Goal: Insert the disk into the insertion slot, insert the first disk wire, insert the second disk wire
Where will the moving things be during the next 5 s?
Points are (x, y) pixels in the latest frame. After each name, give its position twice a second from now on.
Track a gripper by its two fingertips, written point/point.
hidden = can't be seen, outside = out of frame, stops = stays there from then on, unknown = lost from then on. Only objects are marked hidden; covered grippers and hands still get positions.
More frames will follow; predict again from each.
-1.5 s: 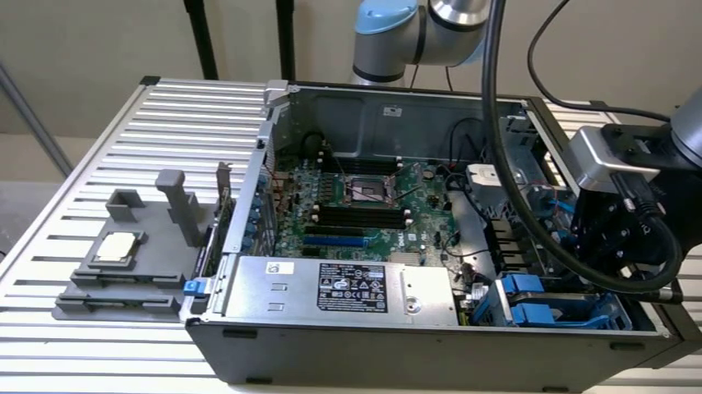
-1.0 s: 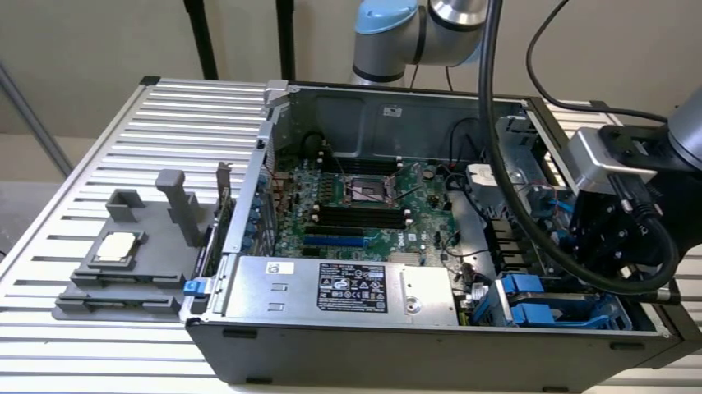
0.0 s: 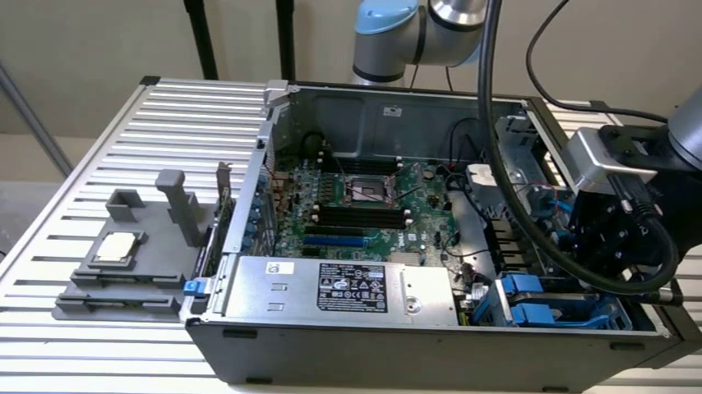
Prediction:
gripper: (566, 273)/(570, 284) (569, 268)/(574, 281) (562, 266)/(566, 279) (560, 266)/(565, 279) (560, 266)/(565, 279) (560, 266)/(565, 279) (562, 264)/(567, 278) (572, 257)/(578, 271) (577, 248)/(583, 262) (574, 239)/(580, 255) (569, 227)/(583, 259)

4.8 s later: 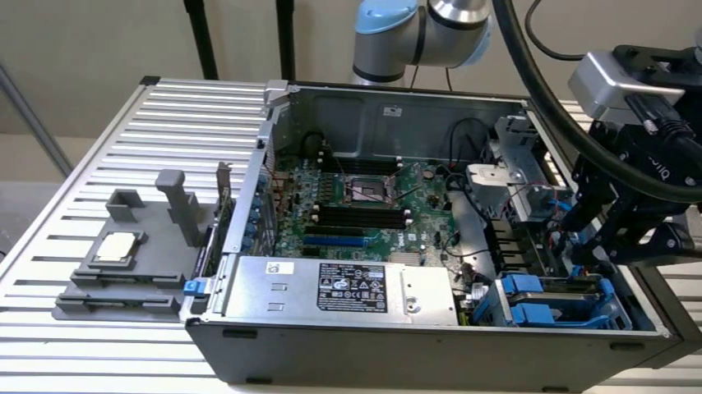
gripper: (570, 231)/(581, 257) (569, 226)/(582, 258) (566, 224)/(579, 255) (568, 226)/(582, 256) (567, 228)/(581, 257) (565, 225)/(578, 254) (565, 226)/(579, 255) (567, 226)/(582, 255) (566, 228)/(580, 255) (568, 234)/(576, 250) (570, 239)/(573, 245)

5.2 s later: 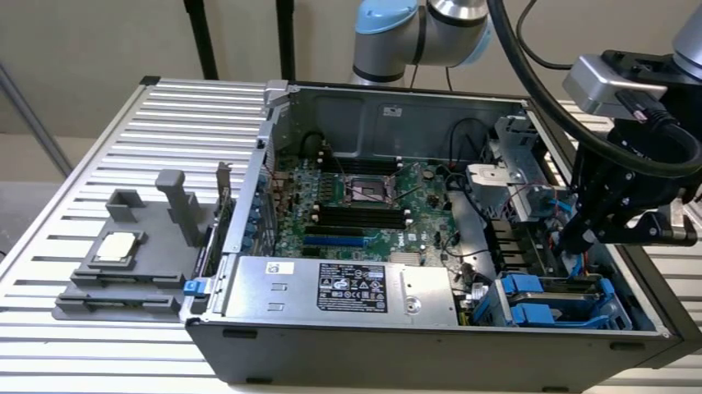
blue SATA data cable: (580, 235) (577, 236) (575, 238) (575, 241) (573, 243) (571, 245) (569, 246) (567, 249) (563, 252) stops
gripper: (570, 240)/(573, 245) (565, 241)/(568, 247) (563, 246)/(565, 252) (565, 251)/(567, 258) (565, 256)/(568, 262) (564, 261)/(567, 267) (562, 264)/(564, 270) (562, 267)/(564, 273) stops

